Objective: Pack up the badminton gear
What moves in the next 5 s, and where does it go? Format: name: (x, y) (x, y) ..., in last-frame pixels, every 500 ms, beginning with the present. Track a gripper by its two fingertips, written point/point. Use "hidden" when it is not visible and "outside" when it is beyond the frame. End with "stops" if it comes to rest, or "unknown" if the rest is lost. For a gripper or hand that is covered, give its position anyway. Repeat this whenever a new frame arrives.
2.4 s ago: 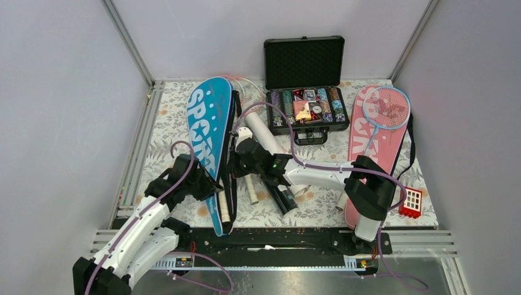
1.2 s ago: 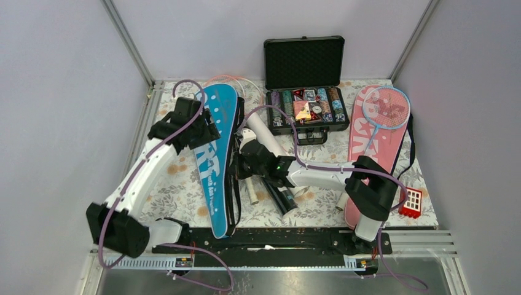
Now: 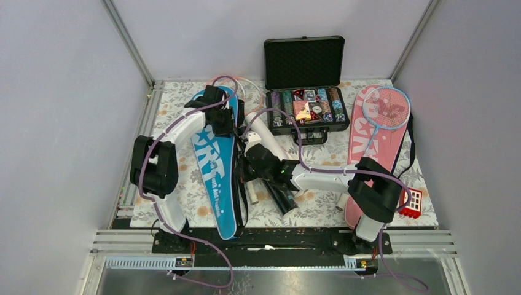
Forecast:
blue racket bag: (218, 152) (220, 154) (228, 159) (225, 164) (221, 169) (219, 169) stops
blue badminton racket: (372, 139) (372, 139) (372, 139) (372, 139) (372, 139) (372, 134) (373, 130) (313, 126) (278, 155) (274, 169) (263, 169)
blue badminton racket: hidden hidden (225, 155) (221, 156) (217, 159) (215, 160) (213, 161) (213, 161) (213, 161) hidden hidden
robot's left gripper: (231, 136)/(237, 135) (231, 132)/(231, 132) (222, 132)/(223, 132) (210, 136)/(211, 136) (206, 144)/(207, 144) (201, 142)/(202, 142) (200, 143)/(201, 143) (201, 142)/(202, 142) (206, 143)/(207, 143) (208, 143)/(208, 143) (211, 144)/(212, 144)
robot's right gripper: (234, 172)/(234, 172) (238, 173)/(238, 173) (253, 162)/(260, 161) (335, 133)/(345, 137) (364, 144)/(372, 150) (363, 147)/(363, 147) (367, 133)/(367, 133) (313, 139)/(313, 139) (286, 172)/(286, 172) (286, 181)/(286, 181) (264, 178)/(264, 178)

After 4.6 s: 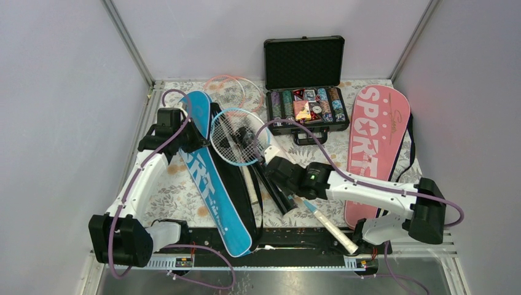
blue racket bag: (217, 170) (216, 170) (215, 170) (214, 171) (212, 172) (212, 172) (211, 172) (209, 171) (207, 170) stops
blue badminton racket: (274, 170) (261, 168) (242, 163) (228, 162) (225, 166) (223, 167) (222, 167) (219, 166) (216, 165) stops
robot's left gripper: (208, 143)/(208, 143) (212, 144)/(212, 144) (216, 144)/(217, 144) (217, 146)/(218, 145) (214, 147)/(215, 147) (214, 148)/(215, 147) (214, 148)/(215, 148) (213, 149)/(214, 148) (210, 158)/(217, 150) (192, 188)/(206, 172) (200, 206)/(211, 190)
robot's right gripper: (285, 182)/(285, 181) (261, 177)/(262, 177) (234, 169)/(235, 169) (224, 160)/(224, 159) (236, 173)/(243, 168) (247, 200)/(256, 194) (244, 211)/(249, 208) (239, 207)/(242, 206) (234, 204)/(240, 202) (234, 201)/(247, 197) (235, 209)/(246, 206)

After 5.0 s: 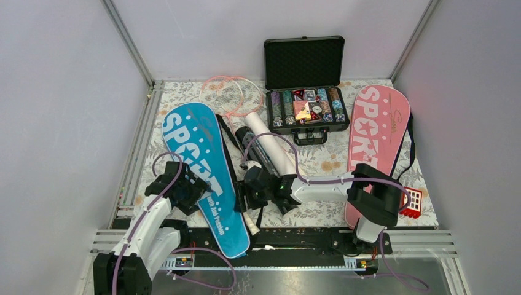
blue racket bag: (204, 168) (205, 165) (205, 165) (206, 165) (208, 164) (208, 165) (204, 172) (201, 178) (202, 182) (202, 185) (201, 187)
robot's left gripper: (199, 207)/(211, 190) (206, 203)/(215, 187) (191, 196)/(201, 179) (183, 184)/(196, 168) (181, 181)/(194, 165) (158, 130)/(169, 110) (154, 123)/(165, 103) (160, 133)/(172, 116) (162, 139)/(169, 127) (157, 142)/(165, 131) (154, 147)/(165, 135)
robot's right gripper: (235, 209)/(247, 206) (228, 207)/(236, 206) (228, 199)/(243, 194) (227, 169)/(241, 166) (228, 173)/(233, 171) (229, 162)/(229, 162) (231, 176)/(231, 176) (224, 185)/(224, 185) (221, 189)/(221, 189) stops

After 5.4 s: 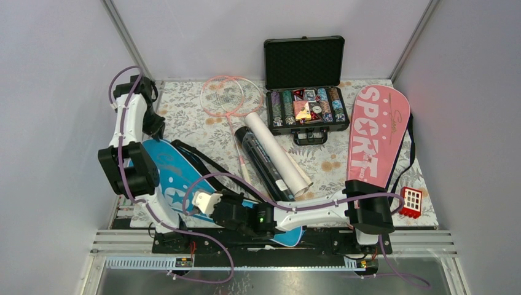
blue racket bag: (200, 188) (201, 187) (202, 185) (208, 185) (219, 186) (225, 189) stops
robot's left gripper: (157, 141)/(160, 138) (145, 152)/(157, 138) (153, 150)/(154, 149) (155, 132)/(155, 131) (163, 134)/(164, 134) (165, 137)/(166, 137) stops
robot's right gripper: (223, 191)/(223, 191) (219, 198)/(219, 198) (223, 200)/(223, 200) (227, 188)/(228, 183) (205, 142)/(210, 138) (185, 154)/(195, 146) (175, 149)/(189, 139) (172, 148)/(183, 139) (173, 146)/(177, 142) stops

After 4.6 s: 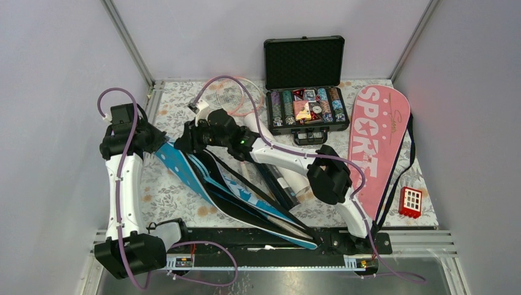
robot's right gripper: (175, 147)/(179, 144) (176, 146)/(181, 143) (181, 142)/(181, 142) (181, 143)/(181, 143) (181, 144)/(183, 142) (189, 136)/(194, 131) (218, 156)/(222, 149) (223, 157)/(223, 157) (205, 191)/(205, 191) (206, 163)/(210, 159) (193, 133)/(198, 133)

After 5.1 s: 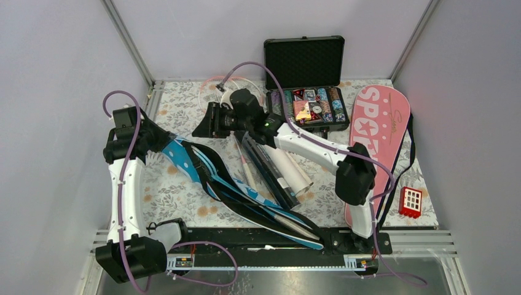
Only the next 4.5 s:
robot's right gripper: (193, 134)/(198, 135) (192, 140)/(197, 142) (189, 144)/(194, 145) (190, 146)/(191, 146) (189, 148)/(190, 148) (206, 161)/(206, 161) (217, 165)/(218, 164) (204, 156)/(206, 147) (196, 150)/(198, 140) (190, 145)/(192, 139)

